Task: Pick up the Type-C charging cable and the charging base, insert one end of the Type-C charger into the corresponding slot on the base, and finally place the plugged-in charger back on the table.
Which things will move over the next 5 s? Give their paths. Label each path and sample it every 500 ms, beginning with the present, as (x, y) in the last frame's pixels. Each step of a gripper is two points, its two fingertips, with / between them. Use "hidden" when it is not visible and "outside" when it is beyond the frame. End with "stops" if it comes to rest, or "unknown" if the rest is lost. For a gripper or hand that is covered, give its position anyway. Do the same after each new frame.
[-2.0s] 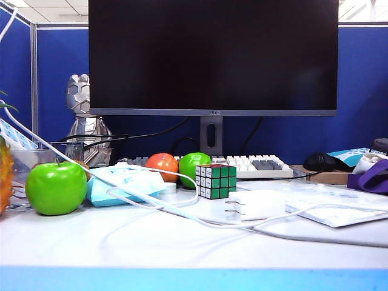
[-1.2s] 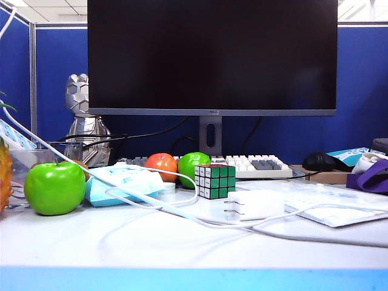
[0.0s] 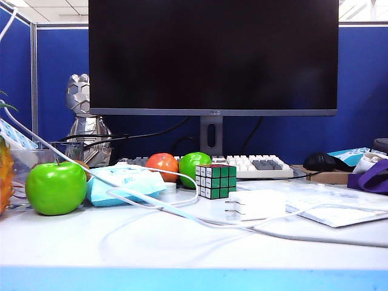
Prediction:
white charger block: (256, 205) (256, 205) (256, 205) (256, 205) (256, 205) (256, 205) (256, 205) (256, 205) (256, 205) (256, 205) (258, 169)
robot's left gripper: outside outside outside outside (235, 46)/(236, 45) (225, 119)/(258, 106) (248, 156)/(277, 156) (253, 199)/(280, 211) (263, 196)/(292, 212) (256, 208)/(282, 225) (263, 100)/(277, 97)

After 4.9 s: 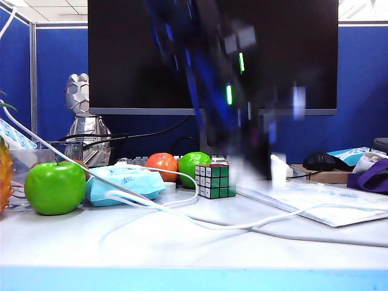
white Type-C cable: (197, 215) (197, 215) (197, 215) (197, 215) (197, 215) (197, 215) (202, 212) (190, 202) (151, 210) (135, 214) (129, 215)
robot's left gripper: (266, 195)/(280, 201) outside outside outside outside outside outside stops
robot's right gripper: outside outside outside outside outside outside outside (295, 154)/(296, 154) (251, 193)/(252, 193) (231, 200)/(232, 199) (200, 195)/(205, 189)

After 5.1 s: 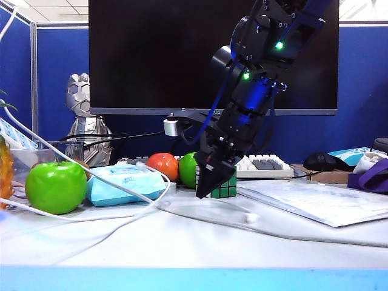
robot's right gripper: (197, 198)/(208, 185) (205, 145)/(224, 140) (243, 141)/(274, 144) (235, 185)/(271, 193) (246, 216)/(280, 222) (237, 228)/(270, 236) (238, 228)/(271, 237) (241, 227)/(273, 237) (243, 226)/(273, 236) (249, 228)/(277, 237) (266, 233)/(270, 234)

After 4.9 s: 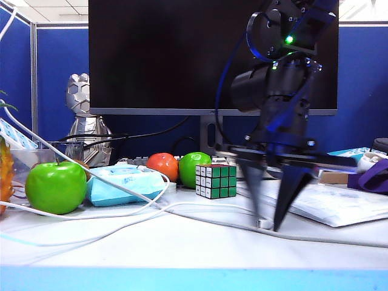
white Type-C cable: (129, 215) (130, 215) (135, 185) (122, 139) (170, 116) (230, 120) (260, 119) (268, 117) (265, 114) (263, 113) (266, 114)
robot's right gripper: (258, 231)/(273, 236) (272, 232)/(276, 232) (237, 145)/(240, 146) outside outside outside stops

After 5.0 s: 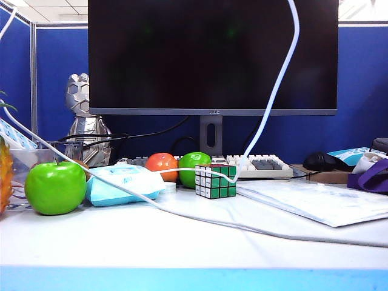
white Type-C cable: (266, 115) (267, 115) (267, 115) (264, 114) (255, 113) (256, 113) (258, 115) (260, 115) stops

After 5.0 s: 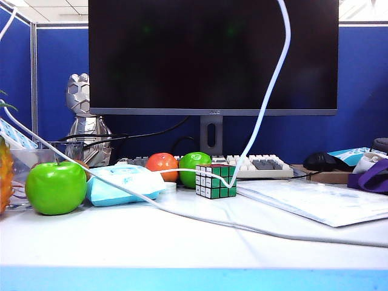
white Type-C cable: (261, 116) (261, 116) (262, 116) (263, 116) (257, 116) (256, 117) (258, 119) (259, 120) (259, 120) (253, 119) (253, 119)

